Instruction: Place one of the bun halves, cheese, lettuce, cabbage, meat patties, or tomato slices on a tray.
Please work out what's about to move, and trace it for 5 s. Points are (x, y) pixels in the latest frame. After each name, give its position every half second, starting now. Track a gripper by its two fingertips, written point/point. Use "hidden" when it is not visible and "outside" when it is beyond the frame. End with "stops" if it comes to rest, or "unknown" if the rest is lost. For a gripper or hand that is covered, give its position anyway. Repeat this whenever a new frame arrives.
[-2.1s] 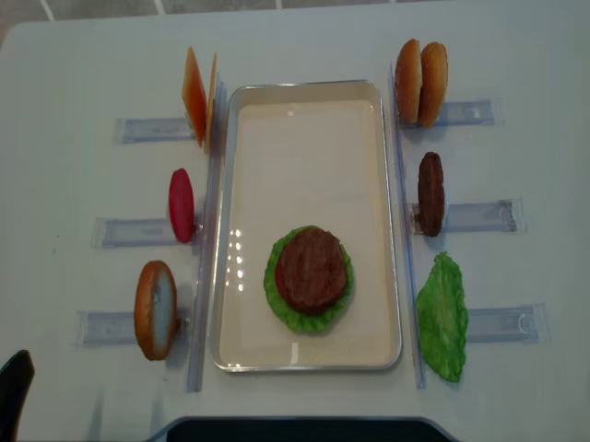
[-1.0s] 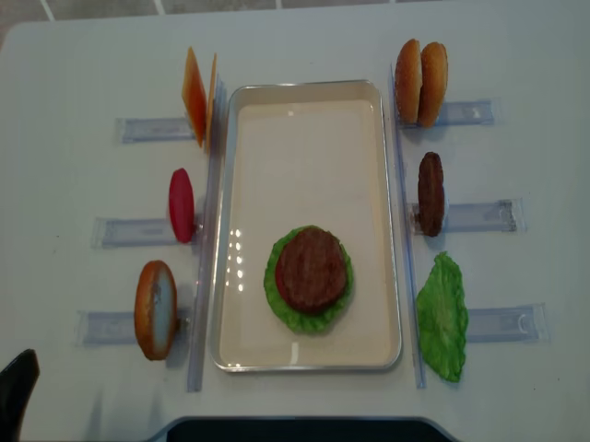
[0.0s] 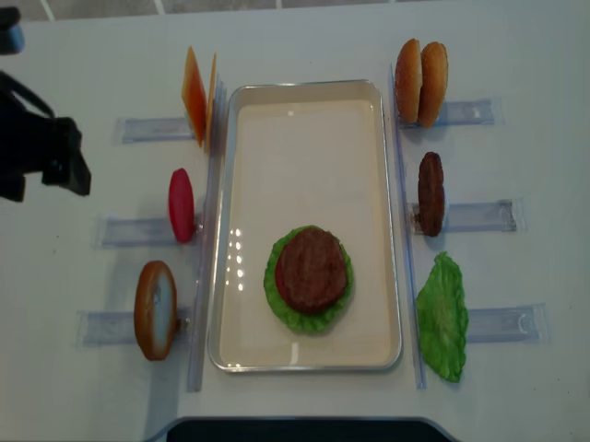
orange cheese slice: (211, 103) (211, 103) (211, 103) (211, 103) (211, 103) (211, 103) (211, 103) (211, 103) (207, 103) (239, 99) (271, 129)
black robot gripper: (20, 200)/(87, 193) (47, 153)/(107, 149) (70, 91)/(125, 87) (104, 65)/(156, 60) (168, 70)/(221, 66) (186, 87)/(240, 87) (188, 99)/(239, 101) (193, 102)/(218, 104) (203, 103)/(210, 104) (226, 95)/(233, 95) (255, 132)/(260, 130)

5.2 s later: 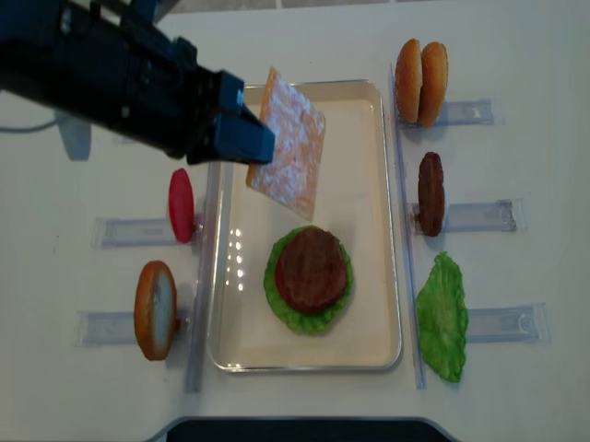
orange cheese slice: (287, 144) (296, 202) (312, 245) (313, 255) (314, 265) (315, 264) (310, 261) stops
black robot gripper: (268, 150)/(273, 147) (278, 209)/(283, 207) (295, 248)/(299, 245) (297, 258)/(301, 256) (299, 269)/(302, 267) (299, 269)/(302, 267) (292, 267)/(300, 257) (277, 269)/(287, 266) (231, 220)/(241, 215) (114, 206)/(125, 203) (48, 245)/(74, 240)

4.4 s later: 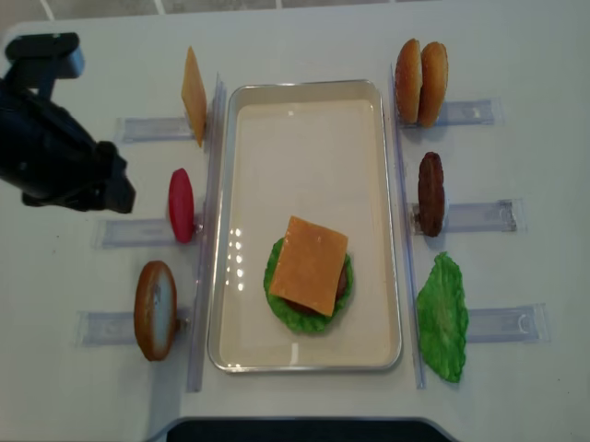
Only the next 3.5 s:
black robot gripper: (123, 203)/(133, 200) (50, 235)/(75, 231) (34, 314)/(72, 306) (7, 362)/(60, 353) (0, 357)/(34, 351) (0, 358)/(26, 352) stops

